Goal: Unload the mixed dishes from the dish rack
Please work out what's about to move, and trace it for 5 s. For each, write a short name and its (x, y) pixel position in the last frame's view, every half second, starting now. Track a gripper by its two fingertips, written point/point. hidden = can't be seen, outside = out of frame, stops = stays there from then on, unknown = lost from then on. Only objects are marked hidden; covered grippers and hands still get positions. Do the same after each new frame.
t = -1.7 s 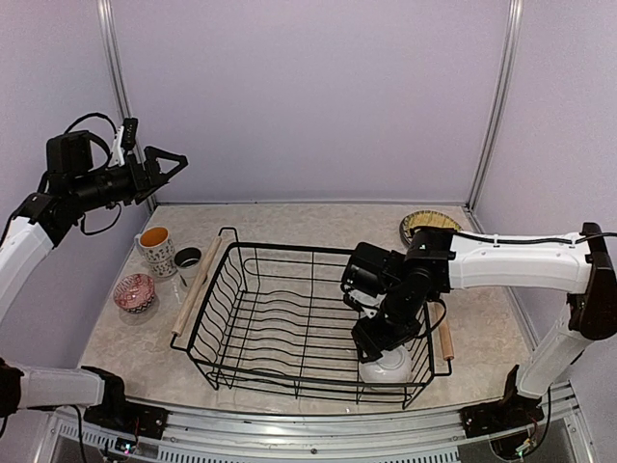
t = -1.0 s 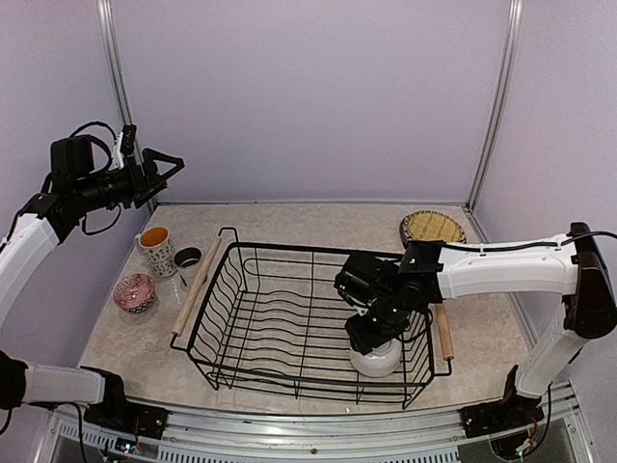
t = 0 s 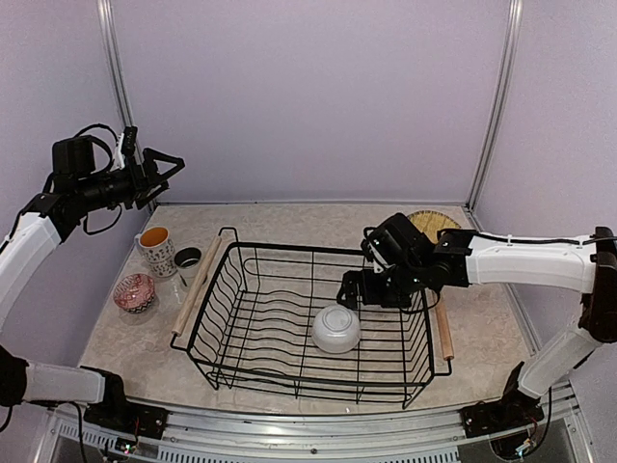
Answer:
white bowl: (336, 330) (336, 330) (333, 330) (325, 331) (320, 328) (313, 324) (298, 321) (283, 321) (276, 322) (276, 322) (271, 321)
robot's left gripper: (167, 183)/(182, 163) (167, 183)/(183, 163) (168, 182)/(184, 163) (167, 182)/(184, 163) (167, 182)/(184, 163) (168, 182)/(184, 163) (168, 182)/(184, 163) (168, 182)/(184, 163) (169, 184)/(186, 165) (176, 194)/(194, 173) (179, 199)/(196, 176)
robot's right gripper: (337, 300)/(375, 301) (328, 312)/(365, 323) (326, 316)/(363, 330) (316, 316)/(350, 331) (317, 315)/(346, 333) (312, 303)/(337, 322) (303, 295)/(323, 312) (292, 294)/(309, 309) (279, 298)/(306, 312) (275, 310)/(304, 328) (267, 306)/(293, 327)

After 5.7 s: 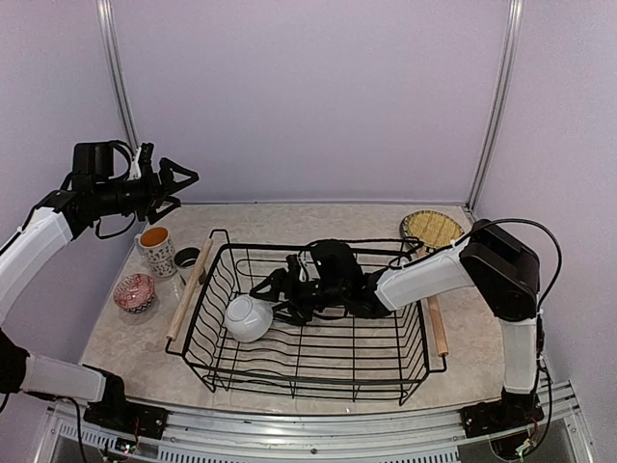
white bowl: (249, 318) (240, 320) (233, 323) (232, 324) (231, 324) (228, 326) (223, 329) (207, 328) (212, 321) (234, 320) (240, 319)
black wire dish rack with wooden handles: (307, 322) (300, 322) (294, 321) (294, 321) (293, 321) (296, 320) (298, 319) (283, 318) (287, 316) (304, 317) (308, 317)
robot's left gripper: (180, 201)/(197, 177) (179, 201)/(196, 176) (178, 200)/(194, 175) (164, 255)/(187, 230) (184, 298)/(199, 283) (198, 294)/(212, 282) (200, 293)/(214, 280) (183, 283)/(213, 266) (197, 275)/(227, 260) (228, 271)/(246, 251) (213, 267)/(223, 244)
robot's right gripper: (251, 294)/(269, 313) (242, 288)/(257, 304) (236, 300)/(248, 313) (232, 298)/(245, 311) (227, 297)/(240, 310) (230, 301)/(240, 311) (232, 301)/(238, 307) (237, 306)/(253, 313) (266, 296)/(289, 299) (287, 294)/(311, 297) (298, 291)/(322, 295)

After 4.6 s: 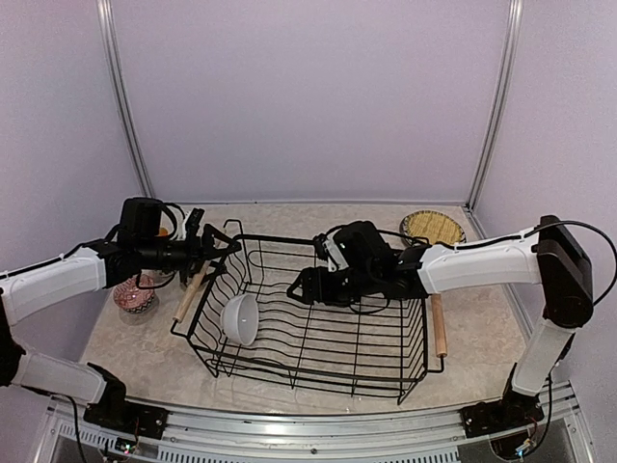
white bowl: (240, 319) (240, 319) (239, 319) (236, 321) (235, 323) (231, 325) (226, 328) (225, 329) (227, 328) (229, 328) (232, 326)
black wire dish rack with wooden handles: (308, 317) (308, 318) (308, 318) (304, 321) (302, 323) (298, 326) (293, 330) stops
robot's left gripper: (225, 269)/(239, 247) (197, 278)/(212, 254) (180, 239)/(216, 226) (238, 267)/(279, 275) (232, 290)/(262, 299) (223, 299)/(243, 307) (219, 301)/(234, 308) (218, 301)/(246, 313) (217, 298)/(249, 310) (212, 306)/(237, 315) (213, 307)/(219, 310)
robot's right gripper: (289, 294)/(312, 297) (301, 286)/(327, 289) (305, 276)/(339, 277) (324, 263)/(361, 263) (332, 261)/(369, 260) (331, 254)/(368, 251) (327, 248)/(361, 248) (320, 253)/(351, 257) (325, 237)/(355, 242) (334, 226)/(364, 231) (336, 229)/(366, 234)

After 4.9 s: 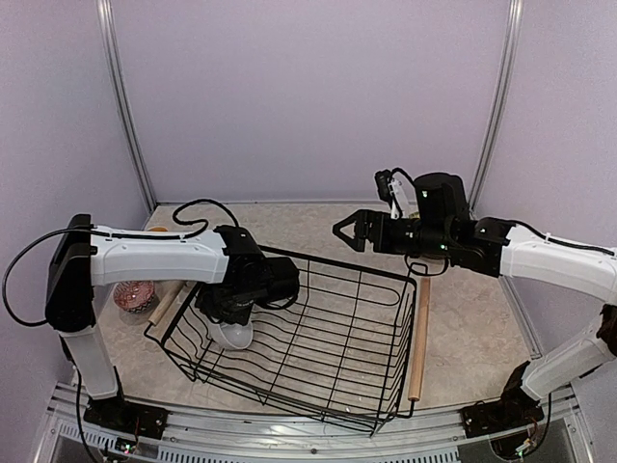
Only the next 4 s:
white bowl: (230, 328) (233, 304) (232, 275) (139, 208) (123, 260) (129, 269) (134, 287) stops
robot's left gripper: (212, 307)/(220, 310) (221, 298)/(222, 298) (208, 269)/(209, 269) (116, 217)/(117, 216) (103, 276)/(103, 275) (110, 283)/(111, 282) (114, 299)/(123, 286) (99, 224)/(121, 193) (81, 126)/(99, 114)
robot's right gripper: (335, 229)/(365, 233) (341, 225)/(371, 230) (347, 222)/(377, 227) (352, 216)/(383, 221) (362, 207)/(393, 213) (373, 205)/(403, 211) (376, 206)/(410, 210) (418, 167)/(463, 169) (488, 120)/(529, 133)

